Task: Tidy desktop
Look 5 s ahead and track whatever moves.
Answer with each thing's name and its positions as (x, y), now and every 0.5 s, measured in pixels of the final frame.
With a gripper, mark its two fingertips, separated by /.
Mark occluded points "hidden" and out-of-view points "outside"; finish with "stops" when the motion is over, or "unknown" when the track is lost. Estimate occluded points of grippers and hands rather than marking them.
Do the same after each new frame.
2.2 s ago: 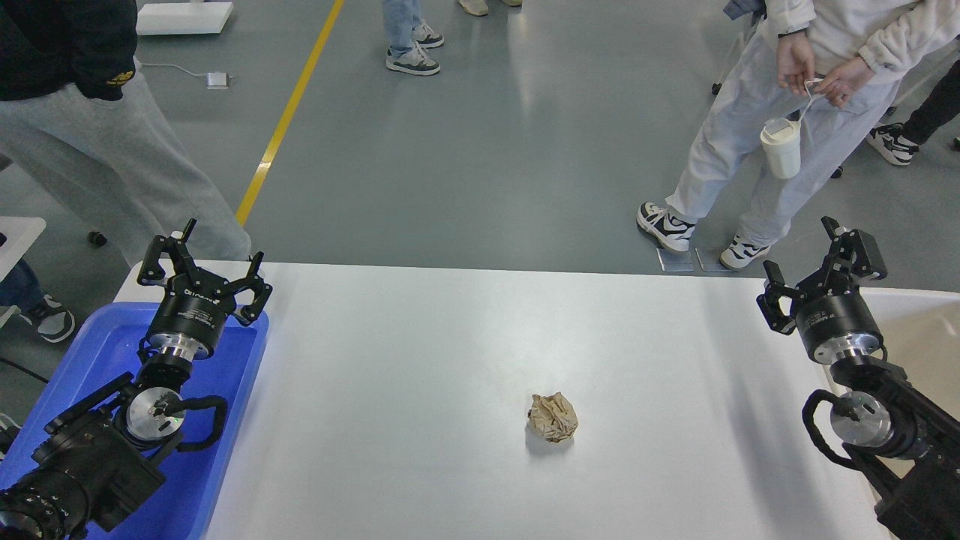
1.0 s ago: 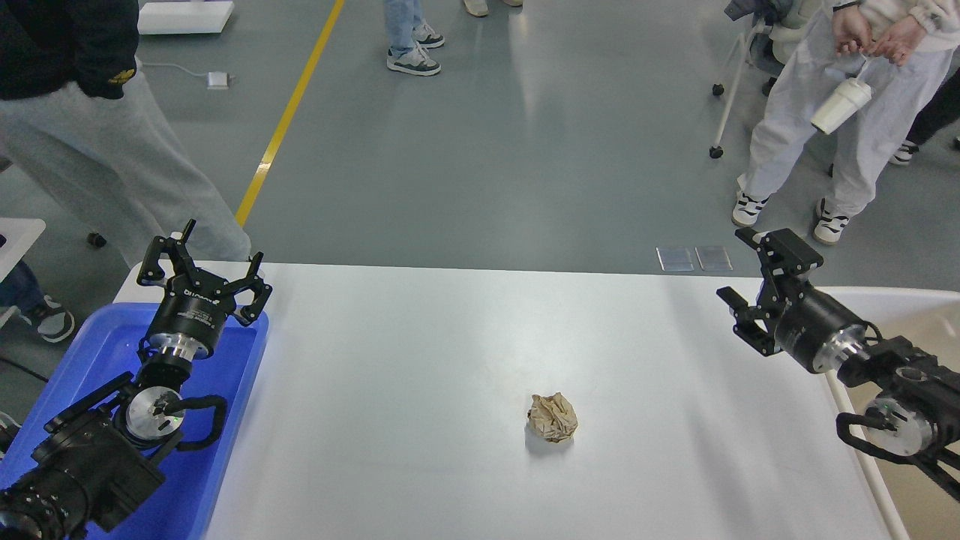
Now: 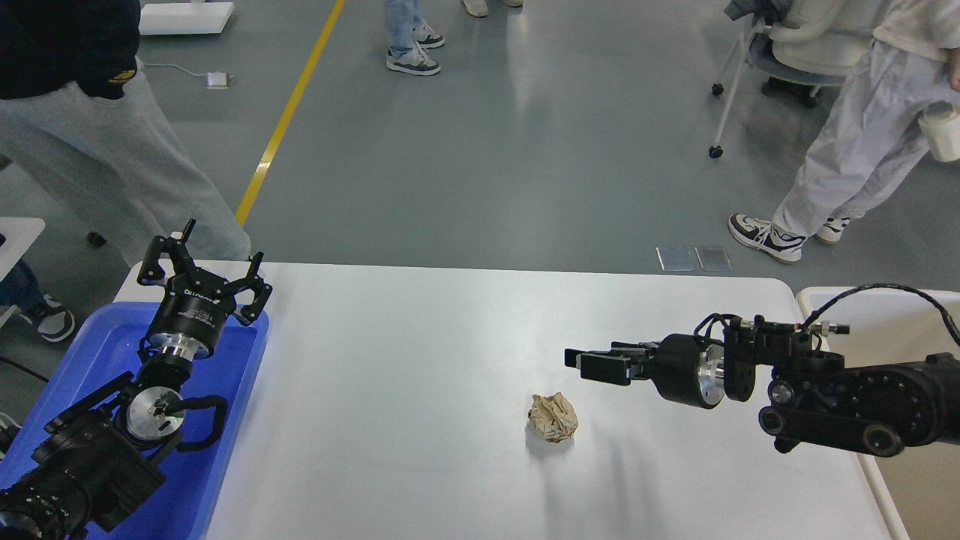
crumpled brown paper ball: (552, 417) (552, 417) (552, 417) (552, 417) (553, 417) (554, 418) (558, 399) (574, 351) (601, 288) (627, 241) (668, 226)
robot's right gripper: (561, 344)/(602, 337) (526, 374)/(565, 346) (513, 398)/(552, 367) (524, 412)/(564, 383) (522, 413)/(552, 391) (537, 405)/(537, 405) (534, 401)/(534, 401) (556, 338)/(556, 338) (590, 268)/(590, 268) (606, 216)/(606, 216) (641, 202)/(641, 202)

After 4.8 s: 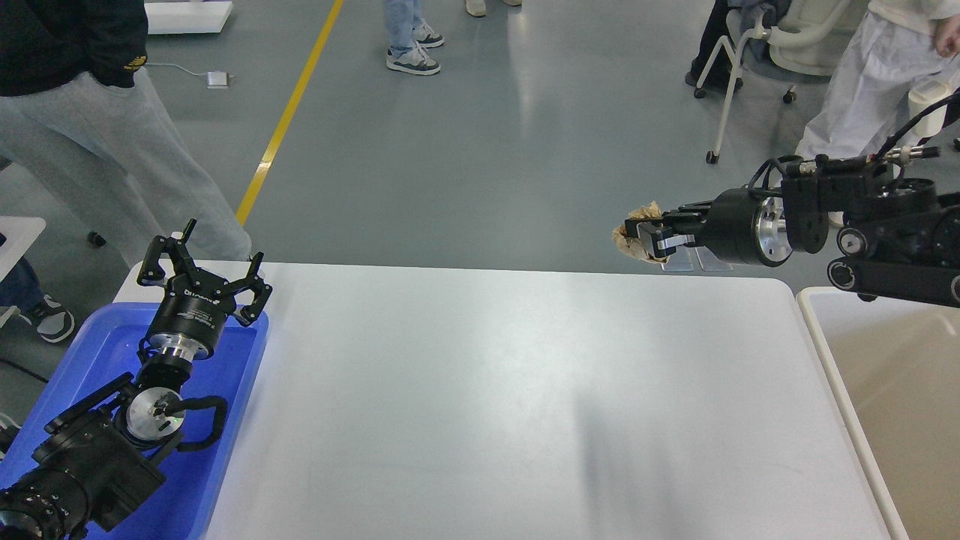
crumpled brown paper ball: (641, 234) (723, 214) (830, 231) (883, 269) (917, 315) (925, 357) (933, 379) (938, 399) (906, 422) hidden hidden
robot's right gripper: (622, 214)/(622, 214) (714, 187)/(714, 187) (834, 200)/(834, 200) (898, 238)/(898, 238) (937, 289)/(937, 289) (949, 334)/(949, 334) outside outside outside outside (955, 355)/outside

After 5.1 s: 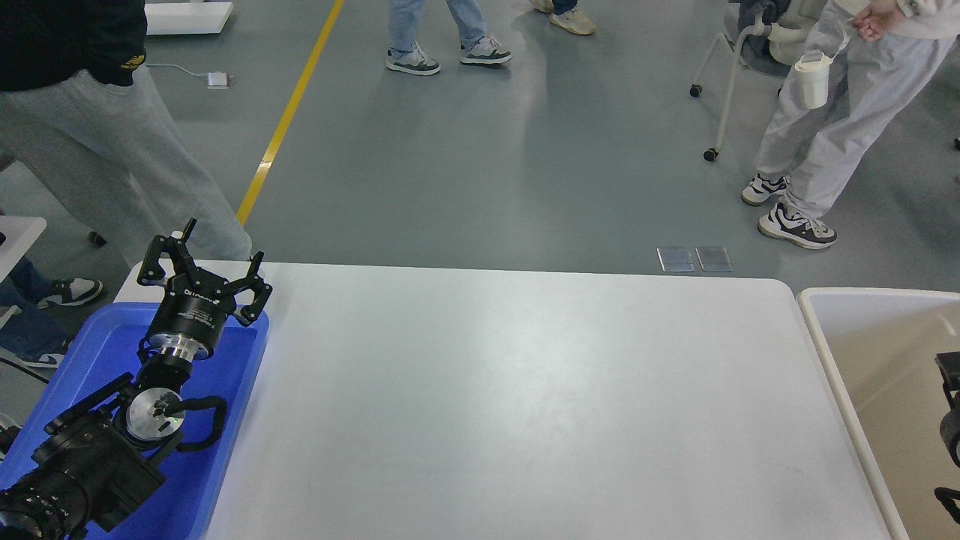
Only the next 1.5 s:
robot's right gripper: outside (929, 278)/(899, 328) (852, 226)/(802, 269) (801, 223)/(746, 259)

